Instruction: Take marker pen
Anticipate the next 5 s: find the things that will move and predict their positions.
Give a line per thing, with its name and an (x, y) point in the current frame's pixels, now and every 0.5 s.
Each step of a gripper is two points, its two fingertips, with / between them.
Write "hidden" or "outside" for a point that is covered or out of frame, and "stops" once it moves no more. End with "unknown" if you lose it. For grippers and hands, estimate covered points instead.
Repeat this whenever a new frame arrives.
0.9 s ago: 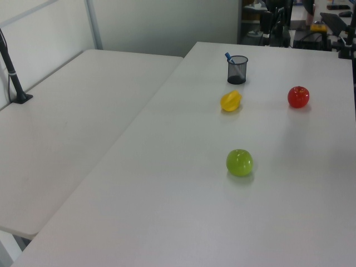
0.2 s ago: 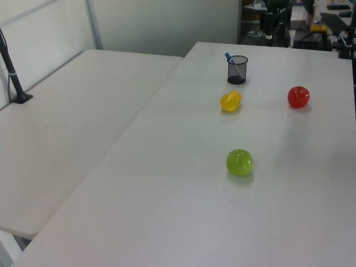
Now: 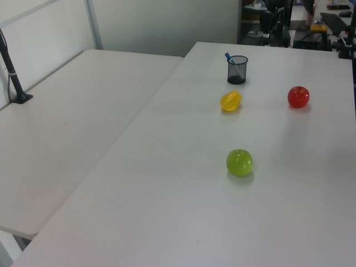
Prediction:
blue and white marker pen: (235, 66) (235, 66) (235, 66) (235, 66) (235, 66) (235, 66) (235, 65) (234, 63) (233, 48) (231, 44) (240, 57)
gripper: (277, 37)/(265, 44) (255, 35)/(242, 42) (247, 38)/(234, 45) (240, 50)/(227, 57) (238, 51)/(226, 59) (234, 51)/(224, 58) (228, 55)/(225, 58) (227, 55)/(225, 56) (224, 33)/(222, 35) (223, 28)/(220, 29) (227, 47)/(225, 48)

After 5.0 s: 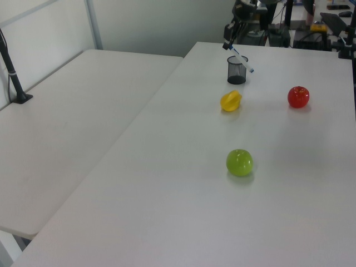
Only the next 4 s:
blue and white marker pen: (240, 58) (254, 77) (254, 98) (256, 114) (256, 121) (254, 130) stops
gripper: (227, 48)/(225, 49) (238, 70)/(237, 71) (238, 94)/(237, 96) (239, 113)/(238, 115) (239, 119)/(238, 121) (239, 120)/(236, 124) (237, 114)/(234, 121) (251, 70)/(241, 79) (276, 38)/(265, 45)

